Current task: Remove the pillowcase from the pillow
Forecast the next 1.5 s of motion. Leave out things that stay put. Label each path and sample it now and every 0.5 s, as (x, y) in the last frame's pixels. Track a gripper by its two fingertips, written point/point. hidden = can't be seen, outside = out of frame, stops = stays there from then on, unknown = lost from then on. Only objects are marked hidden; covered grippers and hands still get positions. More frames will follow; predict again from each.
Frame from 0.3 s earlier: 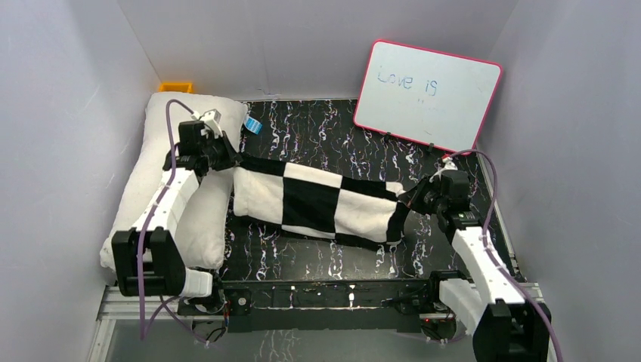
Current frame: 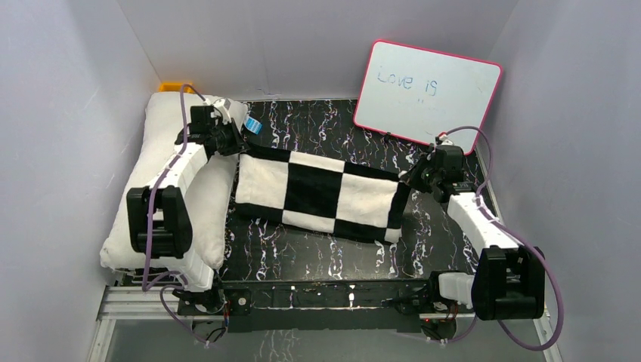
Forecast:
robot's left gripper: (247, 148)/(248, 147) (255, 156)/(256, 156) (263, 131)/(289, 133) (269, 194)/(292, 188)
robot's right gripper: (404, 178)/(404, 178) (404, 177)/(404, 177) (397, 155)/(421, 164) (361, 197)/(377, 208)

